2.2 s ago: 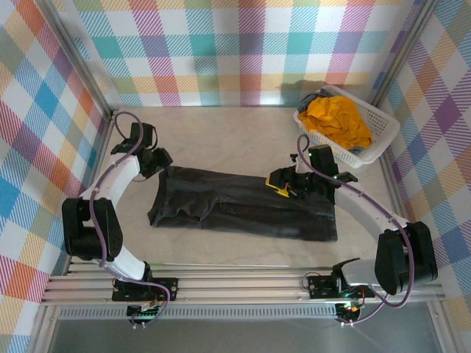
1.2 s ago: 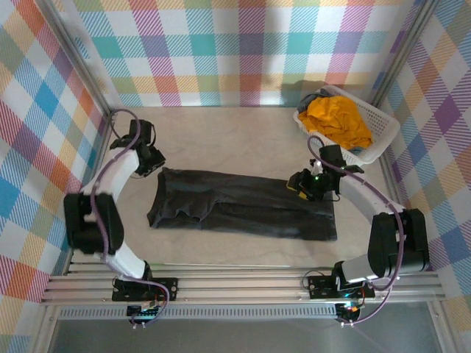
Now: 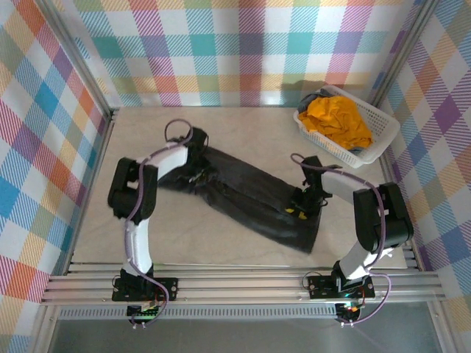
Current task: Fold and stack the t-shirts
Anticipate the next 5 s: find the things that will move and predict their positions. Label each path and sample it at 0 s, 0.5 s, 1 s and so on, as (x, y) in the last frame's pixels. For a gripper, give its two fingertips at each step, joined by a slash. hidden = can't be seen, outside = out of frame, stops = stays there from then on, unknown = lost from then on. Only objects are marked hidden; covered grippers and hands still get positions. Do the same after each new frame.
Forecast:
dark gray t-shirt: (239, 192) (235, 191) (234, 182) (234, 183) (235, 183) (235, 183) (235, 184) (235, 185) (235, 185) (236, 185) (236, 178)
robot's left gripper: (199, 178)/(203, 175) (235, 140)/(239, 138) (240, 132)/(246, 127) (206, 118)/(211, 115) (197, 250)/(204, 247) (211, 249)/(216, 246) (197, 248)/(206, 244) (197, 256)/(206, 253) (210, 252)/(210, 252) (207, 253)/(207, 253) (208, 225)/(209, 225)
robot's right gripper: (290, 212)/(297, 216) (246, 232)/(254, 238) (226, 218)/(234, 226) (262, 200)/(269, 209) (263, 228)/(273, 231) (260, 232)/(266, 233) (262, 238)/(262, 238) (262, 251)/(262, 251) (264, 252)/(264, 252) (267, 255)/(268, 256) (265, 224)/(265, 224)

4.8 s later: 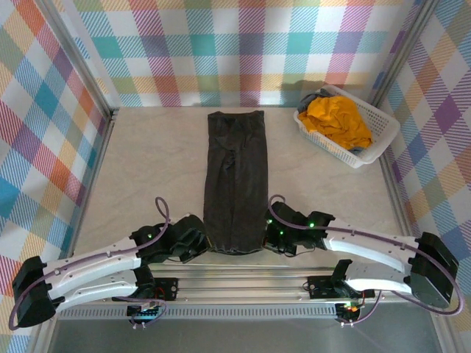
dark gray t-shirt: (236, 184) (236, 169) (236, 156) (237, 156) (238, 156) (238, 155) (238, 154) (241, 182) (239, 191) (236, 185) (235, 183)
robot's left gripper: (207, 245)/(207, 245) (210, 192)/(211, 192) (216, 159)/(216, 159) (203, 174)/(210, 168) (203, 201)/(210, 193) (207, 198)/(209, 195) (210, 192)/(210, 192) (215, 233)/(215, 233) (205, 214)/(205, 214) (200, 179)/(200, 179) (200, 156)/(206, 148)
robot's right gripper: (266, 246)/(266, 246) (263, 189)/(263, 189) (264, 158)/(264, 158) (265, 153)/(275, 159) (266, 199)/(275, 206) (263, 196)/(269, 202) (267, 190)/(267, 190) (273, 222)/(273, 222) (273, 208)/(273, 208) (268, 171)/(268, 171) (265, 141)/(274, 148)

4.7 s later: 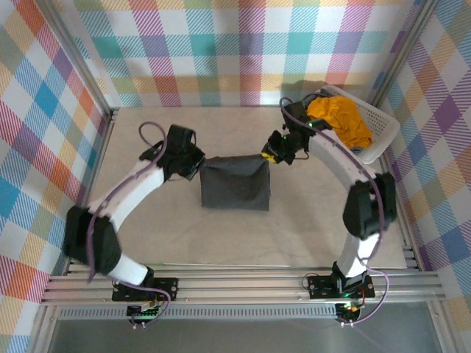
dark gray t-shirt: (235, 183) (235, 182) (235, 181) (236, 179) (222, 161) (173, 136) (165, 121) stops
robot's left gripper: (200, 162)/(201, 161) (207, 178)/(213, 170) (235, 217)/(241, 203) (243, 206)/(245, 194) (225, 179)/(225, 179) (175, 151)/(175, 151) (170, 141)/(171, 133) (134, 136)/(150, 114) (130, 205)/(155, 195) (142, 179)/(167, 174) (144, 179)/(169, 174)
robot's right gripper: (265, 155)/(267, 157) (272, 158)/(280, 164) (271, 189)/(280, 193) (271, 188)/(279, 192) (271, 191)/(279, 195) (270, 192)/(278, 196) (266, 181)/(275, 186) (290, 158)/(310, 167) (319, 193)/(346, 196) (323, 183)/(348, 188) (312, 168)/(336, 169)

